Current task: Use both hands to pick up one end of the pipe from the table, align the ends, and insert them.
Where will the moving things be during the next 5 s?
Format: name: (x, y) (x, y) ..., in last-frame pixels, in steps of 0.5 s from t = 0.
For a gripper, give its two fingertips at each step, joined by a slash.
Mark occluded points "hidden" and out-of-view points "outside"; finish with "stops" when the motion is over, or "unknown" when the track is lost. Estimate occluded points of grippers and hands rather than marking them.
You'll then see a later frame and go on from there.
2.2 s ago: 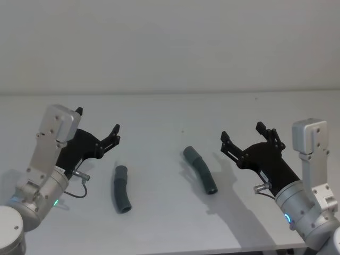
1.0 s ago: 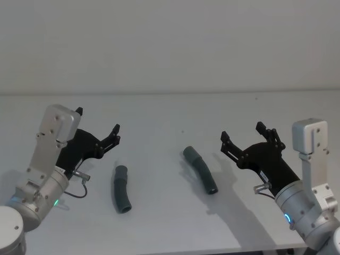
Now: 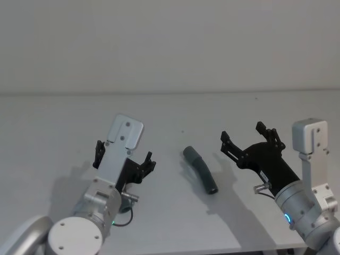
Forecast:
grey hose with white connector: (121, 188) (121, 188) (121, 188) (121, 188) (121, 188) (121, 188) (121, 188) (121, 188) (122, 187) (127, 186) (128, 186)
robot's left gripper: (112, 139)/(148, 154) (105, 149)/(143, 163) (101, 163)/(140, 171) (97, 167)/(135, 173) (93, 164)/(131, 170) (99, 168)/(135, 173) (105, 169)/(140, 174) (109, 172)/(143, 177) (115, 172)/(144, 177) (122, 172)/(140, 175) (125, 173)/(138, 175)

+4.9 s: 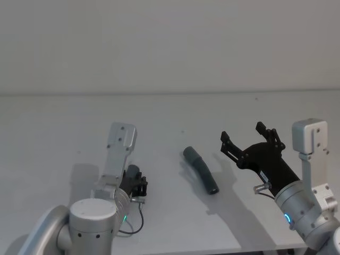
grey hose with white connector: (128, 186) (128, 177) (125, 164) (120, 153) (115, 146) (110, 156) (104, 166) (104, 172) (107, 170) (109, 168) (109, 168)
robot's left gripper: (125, 173)/(138, 175) (126, 165)/(138, 168) (123, 141)/(135, 145) (125, 128)/(136, 134) (127, 131)/(136, 139) (124, 143)/(130, 153) (121, 157)/(125, 169) (123, 164)/(124, 177) (127, 163)/(127, 175) (128, 162)/(129, 174) (129, 161)/(129, 173)
robot's right gripper: (223, 133)/(258, 123) (223, 133)/(258, 123) (223, 133)/(258, 123) (223, 133)/(258, 123) (223, 133)/(258, 123) (223, 133)/(258, 123) (223, 133)/(258, 123) (223, 133)/(258, 123) (223, 133)/(258, 123) (222, 133)/(257, 123) (211, 146)/(244, 133)

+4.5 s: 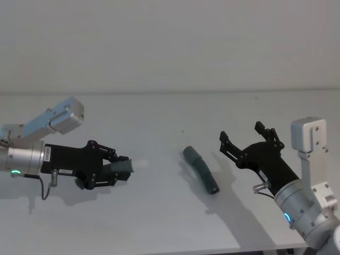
robot's right gripper: (222, 133)/(257, 123) (211, 146)/(244, 133) (200, 166)/(231, 151) (193, 167)/(222, 152) (191, 168)/(219, 152) (191, 169)/(220, 154) (189, 172)/(217, 157) (186, 174)/(213, 159) (189, 173)/(208, 163) (197, 172)/(204, 168) (195, 168)/(201, 163)

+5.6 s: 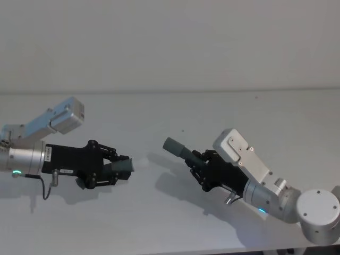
grey hose with wide socket: (192, 158) (189, 160) (189, 168) (194, 181) (200, 183) (203, 175) (200, 165) (197, 160) (195, 157) (194, 154) (193, 152)
robot's right gripper: (188, 160)/(192, 154) (183, 161)/(187, 153) (183, 169)/(185, 161) (190, 183)/(190, 174) (199, 189)/(199, 181) (202, 176)/(201, 168) (199, 167)/(198, 159) (193, 161)/(192, 153) (192, 156)/(191, 149) (190, 155)/(190, 148) (190, 154)/(189, 146)

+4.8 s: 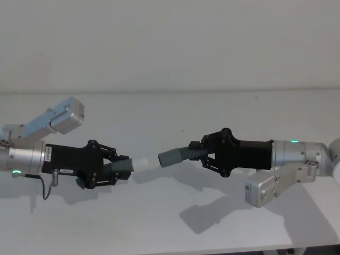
grey hose with white connector: (109, 168) (111, 168) (114, 168) (116, 167) (121, 166) (123, 166) (124, 166) stops
robot's left gripper: (129, 161)/(130, 173) (130, 161)/(131, 173) (132, 160)/(133, 172) (135, 159)/(136, 171) (139, 158)/(140, 170) (141, 157)/(142, 169) stops

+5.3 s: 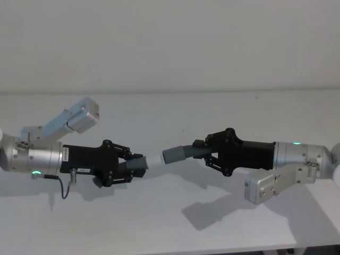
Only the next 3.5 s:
grey hose with white connector: (125, 167) (127, 167) (127, 167) (127, 165) (129, 165) (131, 165) (132, 165) (134, 165)
robot's left gripper: (143, 159)/(144, 171) (144, 159)/(145, 171) (144, 159)/(146, 170) (145, 157)/(146, 168) (147, 156)/(148, 168) (149, 156)/(150, 167) (150, 155)/(151, 167) (153, 155)/(155, 167)

